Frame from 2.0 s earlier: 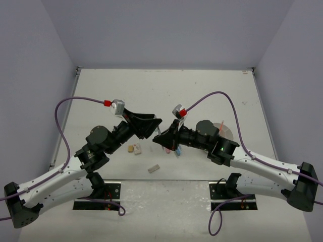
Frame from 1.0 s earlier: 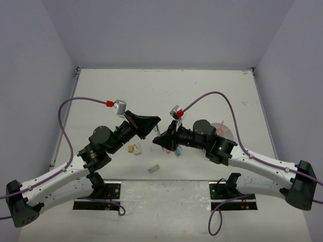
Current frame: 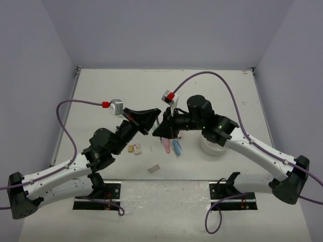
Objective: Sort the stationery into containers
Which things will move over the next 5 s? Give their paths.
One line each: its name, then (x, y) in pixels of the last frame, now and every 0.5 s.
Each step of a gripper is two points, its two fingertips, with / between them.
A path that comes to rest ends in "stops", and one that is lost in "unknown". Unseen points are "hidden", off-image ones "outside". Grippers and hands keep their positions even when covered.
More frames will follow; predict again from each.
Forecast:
grey pen: (159, 127) (173, 124) hidden hidden hidden (221, 129) (221, 129) (221, 129) (221, 129) (221, 129) hidden
robot's left gripper: (161, 111)/(161, 111) (158, 105)/(174, 114) (134, 107)/(155, 107) (140, 119)/(160, 122) (136, 119)/(155, 121) (116, 120)/(136, 117) (114, 124)/(134, 122) (116, 126)/(136, 126) (118, 127)/(137, 127) stops
robot's right gripper: (153, 132)/(154, 131) (165, 126)/(165, 125) (216, 121)/(217, 122) (223, 126)/(224, 127) (218, 122)/(229, 126) (189, 115)/(197, 114) (169, 136)/(171, 135) (172, 136)/(174, 135) (174, 135)/(176, 135) (173, 135)/(175, 134) (172, 135)/(173, 135)

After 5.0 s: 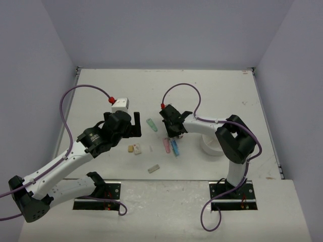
blue pen: (176, 133) (177, 129) (188, 129) (190, 131) (189, 132) (187, 134) (175, 148) (160, 154) (156, 150) (157, 148) (157, 146)
clear pen cap: (151, 148) (151, 148) (151, 148) (151, 148) hidden hidden (150, 128) stops
robot's left gripper: (120, 126)/(139, 126) (132, 131)/(150, 130) (144, 145)/(156, 142) (145, 147)/(152, 146) (147, 147)/(151, 146) (149, 146)/(150, 146) (149, 135)/(149, 135) (148, 125)/(148, 125) stops
robot's right gripper: (172, 135)/(173, 135) (176, 128)/(177, 128) (188, 125)/(189, 124) (188, 128)/(190, 128) (188, 129)/(189, 129) (188, 129)/(189, 129) (174, 144)/(175, 143) (159, 154)/(159, 154) (155, 147)/(155, 146) (155, 146)/(156, 146) (157, 145)/(157, 144)

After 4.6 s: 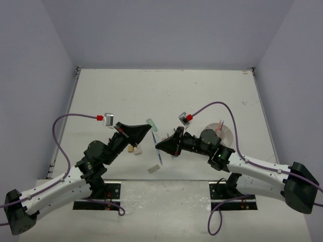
blue pen: (157, 148) (157, 145) (157, 143) (157, 140) (157, 138) (157, 139) (155, 139) (155, 140) (156, 140) (158, 139) (160, 134)
clear pen cap: (152, 129) (152, 127) (152, 126) (153, 125) (155, 128) (154, 129) (152, 128) (151, 127) (153, 127) (154, 126) (156, 122)
robot's left gripper: (150, 125)/(150, 125) (150, 124)/(150, 124) (152, 125)/(152, 125) (152, 122)/(152, 122) (154, 124)/(154, 124) (156, 126)/(156, 126) (152, 117)/(158, 123) (151, 110)/(156, 113) (155, 115)/(158, 117) (158, 117)/(159, 118) (161, 113)/(161, 114)
robot's right gripper: (156, 146)/(156, 145) (156, 145)/(157, 144) (156, 142)/(157, 142) (155, 136)/(155, 136) (154, 134)/(155, 134) (150, 137)/(151, 134) (148, 139)/(148, 138) (148, 139)/(148, 138) (149, 140)/(149, 139) (150, 138)/(151, 138) (153, 131)/(154, 130)

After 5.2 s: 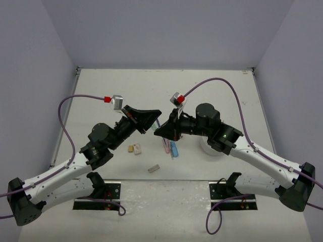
blue pen: (162, 132) (160, 131) (160, 130) (169, 125) hidden hidden (222, 130) hidden hidden (222, 130) (222, 130)
clear pen cap: (157, 119) hidden hidden (175, 115) hidden hidden hidden hidden hidden (223, 123) (223, 123)
robot's left gripper: (162, 113)/(162, 113) (165, 115)/(165, 115) (167, 115)/(167, 116) (150, 107)/(167, 111) (141, 120)/(160, 120) (142, 124)/(161, 125) (141, 123)/(160, 125) (119, 123)/(138, 119) (106, 123)/(125, 119) (110, 127)/(129, 125) (111, 127)/(130, 126)
robot's right gripper: (155, 130)/(156, 130) (156, 131)/(156, 131) (151, 133)/(152, 132) (164, 124)/(165, 123) (225, 119)/(226, 119) (228, 121)/(229, 122) (221, 119)/(233, 123) (189, 113)/(202, 111) (169, 135)/(173, 134) (167, 139)/(169, 139) (169, 142)/(170, 142)

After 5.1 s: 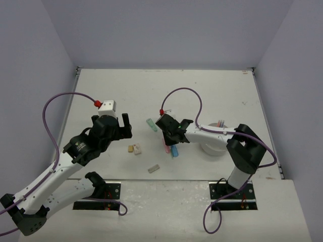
green pen: (170, 146) (170, 146) (170, 145) (171, 143) (180, 132) (189, 135) (191, 137) (190, 137) (184, 142) (172, 145) (168, 145)
clear pen cap: (157, 135) (157, 135) (157, 135) (157, 135) (157, 135) hidden hidden hidden hidden (151, 115) (158, 121)
robot's left gripper: (111, 127)/(130, 126) (111, 126)/(131, 126) (111, 126)/(131, 126) (112, 126)/(131, 126) (129, 136)/(146, 132) (152, 135)/(159, 131) (153, 136)/(158, 134) (153, 137)/(156, 135) (155, 135)/(155, 135) (150, 114)/(150, 114) (157, 121)/(157, 121)
robot's right gripper: (169, 142)/(170, 142) (170, 145)/(171, 144) (169, 145)/(171, 145) (170, 145)/(170, 145) (178, 128)/(179, 128) (191, 133)/(191, 133) (191, 136)/(192, 136) (190, 136)/(191, 136) (188, 137)/(188, 136) (172, 149)/(172, 148) (167, 145)/(167, 145)

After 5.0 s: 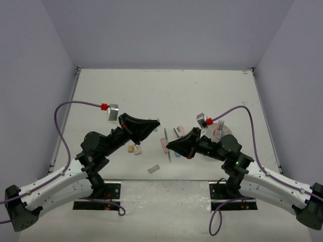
green pen: (168, 145) (166, 145) (167, 144) (167, 142) (165, 136) (163, 128) (163, 129) (161, 134) (161, 135) (162, 135) (161, 131)
clear pen cap: (158, 121) (161, 122) (163, 123) (163, 122) (162, 120) (160, 114) (160, 114) (158, 119) hidden hidden hidden
robot's left gripper: (158, 121)/(159, 121) (161, 122)/(161, 122) (163, 122)/(163, 123) (164, 123)/(164, 124) (163, 121)/(164, 122) (163, 120)/(164, 122) (164, 124)/(164, 124) (160, 118)/(166, 126) (160, 113)/(164, 117) (163, 118)/(164, 119) (164, 113)/(165, 114)
robot's right gripper: (167, 145)/(167, 145) (166, 145)/(166, 145) (166, 145)/(166, 144) (167, 142)/(167, 141) (165, 136)/(165, 136) (164, 130)/(164, 129) (157, 135)/(159, 131) (155, 139)/(155, 138) (155, 140)/(155, 139) (155, 140)/(156, 139) (156, 133)/(156, 132)

